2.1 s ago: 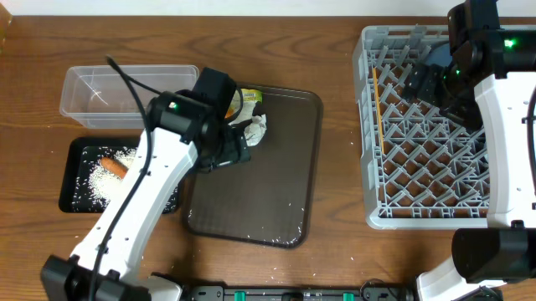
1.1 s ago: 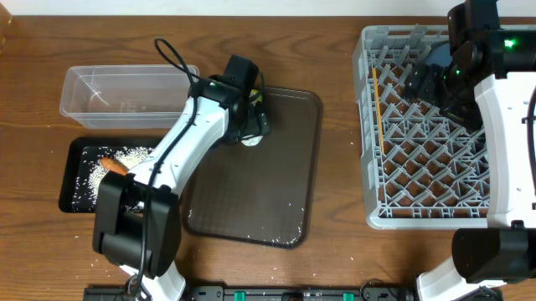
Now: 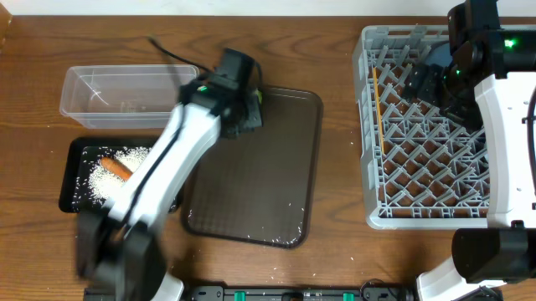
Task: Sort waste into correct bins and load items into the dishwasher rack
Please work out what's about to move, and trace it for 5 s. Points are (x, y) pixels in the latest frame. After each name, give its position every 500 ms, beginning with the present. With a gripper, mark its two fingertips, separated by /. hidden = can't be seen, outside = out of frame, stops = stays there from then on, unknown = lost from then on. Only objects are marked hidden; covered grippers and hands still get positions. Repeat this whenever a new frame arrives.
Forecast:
crumpled white tissue: hidden (237, 112) (237, 112) (237, 112) (237, 112) hidden hidden (240, 113) hidden hidden (280, 116)
yellow-green foil wrapper: (234, 105) (234, 105) (234, 105) (234, 105) (234, 105) (235, 105) (238, 105) hidden hidden (252, 114) (269, 131)
robot's left gripper: (246, 116)/(247, 115) (165, 70)/(169, 68) (136, 85)/(171, 66) (227, 96)/(262, 93) (231, 116)/(259, 117) (238, 119)/(254, 120) (248, 126)/(249, 126) (244, 94)/(266, 97) (241, 114)/(262, 117) (253, 124)/(254, 124) (276, 143)/(277, 143)

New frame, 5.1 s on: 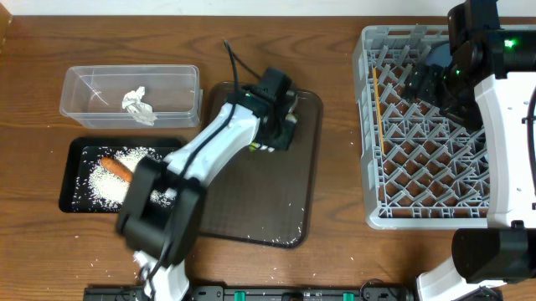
crumpled white tissue: (280, 116) (275, 94) hidden (166, 101) stops
yellow-green foil wrapper: (271, 133) (286, 126) (286, 126) (286, 126) (286, 126) (286, 126) (286, 121) (263, 90) (169, 57) (160, 91) (166, 102)
robot's left gripper: (281, 138)/(281, 138) (267, 113)/(268, 113) (205, 62)/(206, 62) (155, 79)/(186, 73) (246, 97)/(272, 99) (250, 126)/(278, 122) (270, 129)/(272, 129) (237, 79)/(238, 79) (140, 74)/(148, 70) (121, 97)/(139, 86) (117, 106)/(137, 94)

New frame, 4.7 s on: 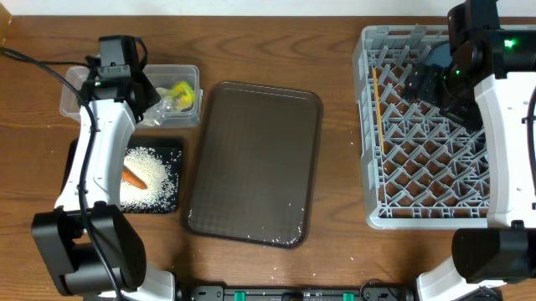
robot's left gripper: (122, 105)/(140, 95) (129, 124)/(149, 112) (152, 233)/(187, 214) (155, 266)/(194, 246) (160, 222)/(200, 215) (170, 174)/(208, 178) (147, 173)/(187, 168) (141, 175)/(180, 167) stops

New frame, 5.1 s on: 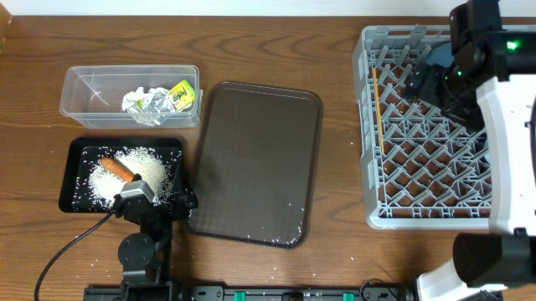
robot's right gripper: (414, 96)/(460, 118) (456, 104)/(509, 133) (509, 173)/outside (456, 182)/(504, 208) (438, 176)/(482, 193) (400, 165)/(442, 164) (390, 167)/(435, 163) (385, 172)/(429, 169) (388, 172)/(434, 168) stops

